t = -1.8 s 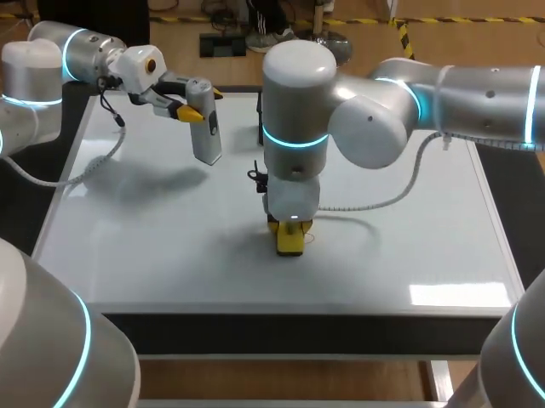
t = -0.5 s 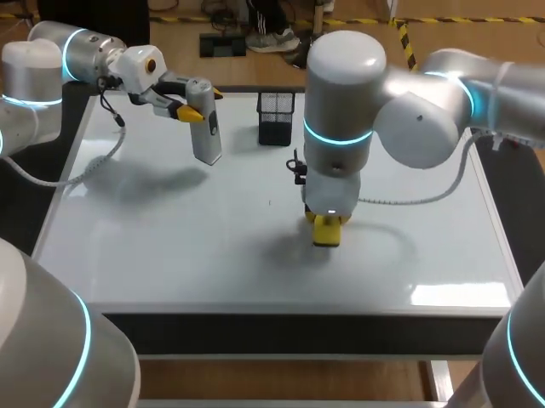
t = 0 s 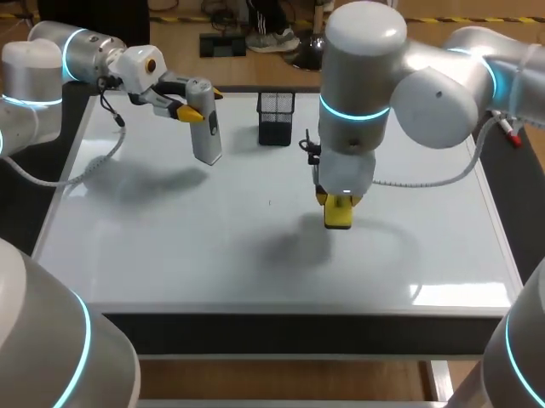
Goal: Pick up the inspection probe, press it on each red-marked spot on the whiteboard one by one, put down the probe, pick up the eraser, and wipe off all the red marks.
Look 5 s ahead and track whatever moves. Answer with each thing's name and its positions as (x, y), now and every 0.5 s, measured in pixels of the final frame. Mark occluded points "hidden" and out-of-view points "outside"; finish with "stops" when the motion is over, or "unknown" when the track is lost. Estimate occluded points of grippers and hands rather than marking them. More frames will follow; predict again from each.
yellow whiteboard eraser: (337, 201) (341, 183) (345, 165) (347, 147) (342, 133) (337, 129) stops
robot's right gripper: (339, 202) (339, 202) (343, 174) (348, 145) (343, 131) (336, 127) (337, 129) (340, 127) (355, 118) (377, 106) (395, 87)

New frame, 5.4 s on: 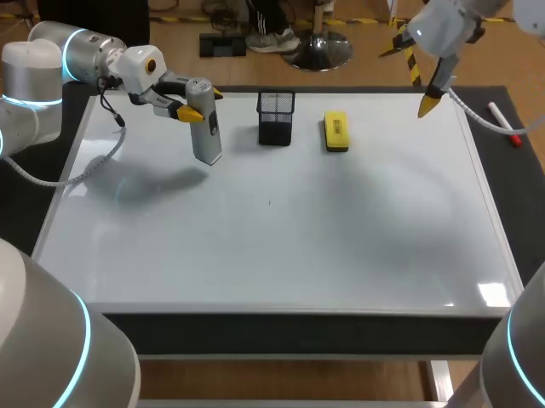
silver inspection probe: (204, 121) (204, 121) (204, 121) (206, 101) (214, 73) (232, 55) (254, 55) (269, 57) (273, 59) (274, 64) (276, 67)
robot's left gripper: (208, 103) (208, 103) (208, 103) (205, 80) (220, 51) (238, 32) (260, 35) (276, 35) (279, 37) (280, 43) (281, 47)

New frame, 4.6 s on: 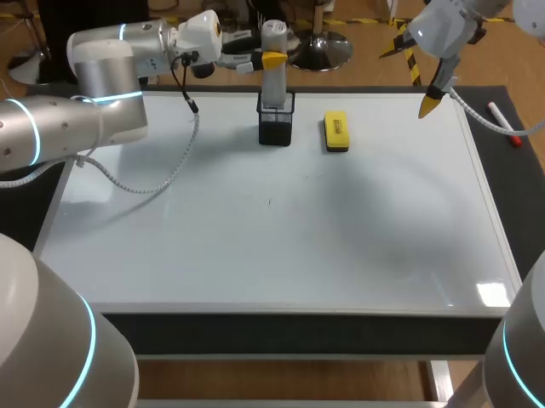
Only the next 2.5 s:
silver inspection probe: (274, 65) (276, 68) (278, 77) (277, 85) (276, 91) (276, 95)
robot's left gripper: (280, 44) (282, 48) (285, 57) (283, 66) (282, 72) (282, 75)

